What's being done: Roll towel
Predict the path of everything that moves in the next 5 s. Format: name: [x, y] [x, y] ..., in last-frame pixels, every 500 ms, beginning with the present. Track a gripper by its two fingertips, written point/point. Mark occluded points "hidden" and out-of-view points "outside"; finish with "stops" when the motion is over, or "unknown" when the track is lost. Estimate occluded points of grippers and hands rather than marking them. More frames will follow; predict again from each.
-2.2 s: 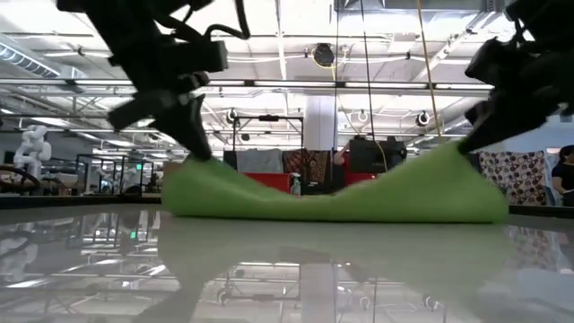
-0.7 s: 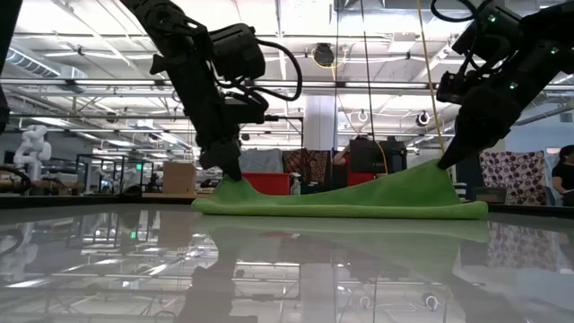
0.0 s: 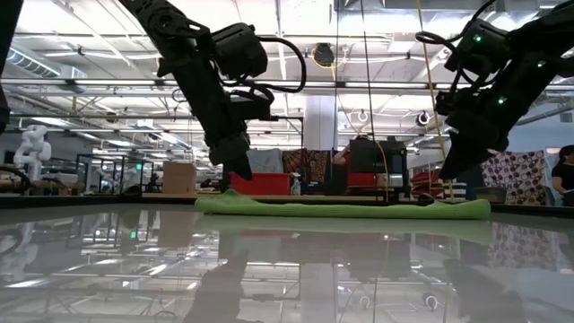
green towel: [341, 209] [341, 209] [342, 210] [342, 210] [343, 210] [343, 210] [344, 210] [345, 210] [350, 210] stops
robot's left gripper: [250, 173]/[251, 178] [258, 174]/[261, 180] [258, 202]/[260, 210] stops
robot's right gripper: [442, 178]/[448, 179] [474, 191]/[478, 194] [471, 199]/[474, 202] [467, 202]/[469, 204] [471, 204]/[471, 204] [477, 207]/[480, 207] [469, 212]/[472, 214] [470, 212]/[471, 213] [467, 200]/[467, 200] [491, 199]/[491, 199] [515, 187]/[511, 196]

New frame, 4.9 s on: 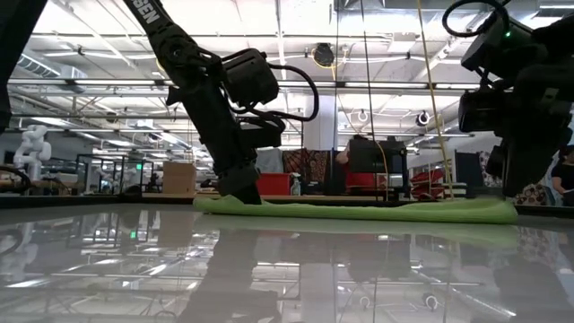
green towel: [353, 211] [353, 211] [351, 211] [344, 214] [346, 214] [346, 214] [352, 217] [359, 219] [364, 219] [369, 219] [360, 219]
robot's left gripper: [259, 202]/[261, 209] [261, 201]/[260, 210] [276, 182]/[276, 192] [273, 197]/[272, 202] [255, 201]/[256, 206] [264, 192]/[267, 196] [254, 200]/[258, 205] [259, 195]/[263, 200] [262, 200]/[263, 200] [270, 227]/[271, 230] [292, 207]/[291, 213]
robot's right gripper: [511, 189]/[509, 195] [479, 168]/[469, 176] [452, 215]/[447, 215] [454, 204]/[451, 216] [452, 174]/[440, 186] [416, 191]/[408, 192] [430, 231]/[419, 231] [427, 201]/[414, 209] [413, 197]/[401, 202] [424, 212]/[411, 214] [375, 225]/[369, 230]

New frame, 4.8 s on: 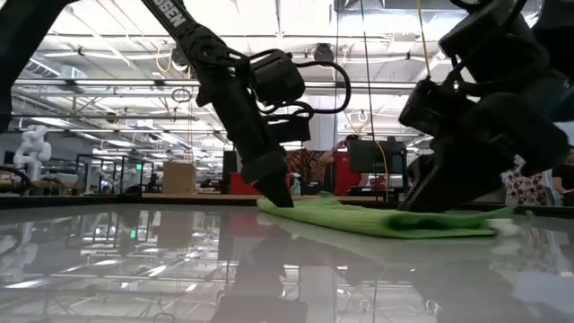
green towel: [372, 219] [343, 218] [344, 218] [344, 217] [345, 217] [344, 219] [339, 216] [346, 200] [355, 210] [360, 211] [370, 216]
robot's left gripper: [285, 217]/[285, 222] [293, 197]/[292, 203] [301, 178]/[299, 184] [295, 184]/[286, 193] [290, 173]/[275, 184] [311, 169]/[299, 179] [289, 180]/[270, 191] [260, 188]/[238, 202] [257, 202]/[240, 224] [273, 218]/[260, 243] [267, 248]/[266, 250]
robot's right gripper: [409, 227]/[401, 229] [345, 217]/[339, 220] [385, 126]/[372, 132] [491, 144]/[448, 144] [482, 229]/[425, 202] [453, 242]/[414, 215] [421, 225]/[420, 224] [419, 169]/[419, 169] [422, 183]/[422, 183] [416, 174]/[416, 174] [424, 188]/[424, 188]

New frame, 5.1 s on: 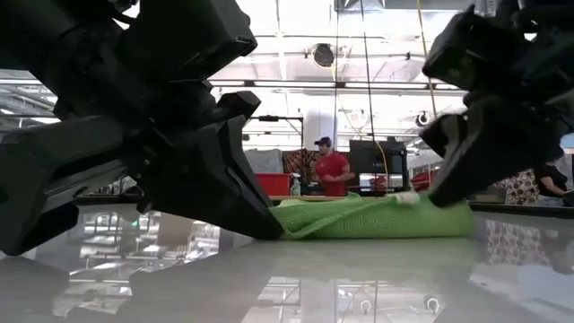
green towel: [372, 217] [395, 220] [401, 210] [395, 213] [388, 216] [384, 216] [383, 217] [379, 219] [370, 221] [359, 214] [361, 215]
robot's left gripper: [269, 248]/[268, 250] [307, 246]/[307, 246] [306, 221]/[306, 221] [305, 208]/[305, 208] [290, 222]/[290, 222] [291, 224]/[292, 223] [287, 227]/[287, 226] [285, 226]/[285, 225] [289, 219]/[290, 218] [294, 153]/[294, 136] [294, 128]/[271, 144]
robot's right gripper: [433, 200]/[433, 200] [475, 229]/[475, 229] [493, 207]/[493, 207] [519, 216]/[514, 217] [497, 216]/[493, 216] [540, 210]/[487, 193] [515, 240]/[477, 213] [477, 229]/[449, 206] [457, 233]/[455, 232] [468, 239]/[467, 239] [476, 237]/[475, 237]

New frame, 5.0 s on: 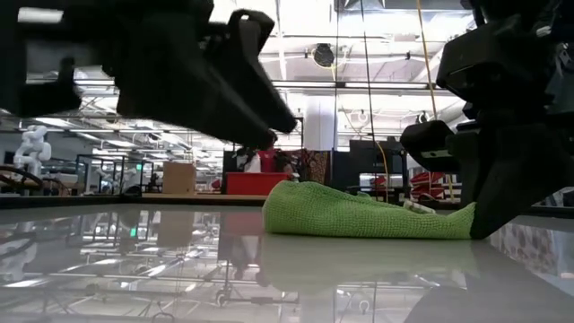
green towel: [361, 215] [366, 216] [367, 217] [371, 217] [374, 217] [381, 217] [389, 216] stops
robot's left gripper: [294, 128]/[271, 144] [296, 190]/[274, 214] [290, 217]/[264, 239] [277, 244]/[275, 246] [279, 241]/[278, 241] [280, 226]/[280, 225] [286, 219]/[286, 218] [286, 219]/[286, 219] [288, 217]/[288, 216] [287, 214]/[287, 213] [284, 214]/[284, 213]
robot's right gripper: [476, 237]/[475, 237] [477, 237]/[477, 237] [475, 235]/[475, 235] [469, 233]/[469, 233] [481, 237]/[447, 229] [512, 243]/[493, 238] [520, 186]/[518, 186] [528, 188]/[523, 188] stops

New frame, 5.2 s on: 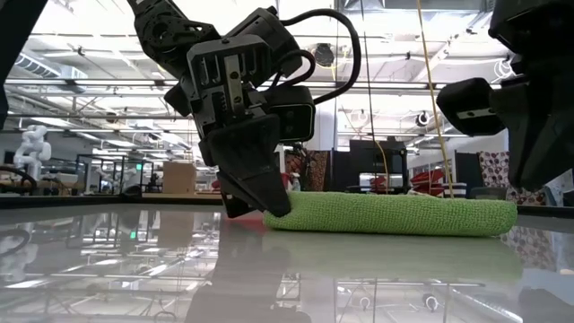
green towel: [389, 214] [389, 214] [389, 214] [389, 215] [391, 215] [370, 214] [374, 200] [373, 204] [368, 212] stops
robot's left gripper: [282, 213]/[282, 212] [280, 214]/[280, 213] [282, 213]/[282, 212] [282, 213]/[282, 211] [285, 210]/[285, 209] [281, 206]/[281, 205] [274, 205]/[270, 195] [279, 158]/[264, 147] [286, 127]/[261, 140] [306, 180]/[269, 227] [288, 212]/[275, 226]
robot's right gripper: [524, 185]/[518, 184] [484, 106]/[479, 108] [524, 136]/[493, 137] [539, 234]/[486, 198] [511, 241]/[480, 214] [461, 236]/[459, 234] [479, 174]/[479, 174] [467, 211]/[467, 211] [453, 209]/[453, 209] [452, 207]/[452, 207] [449, 206]/[449, 206]

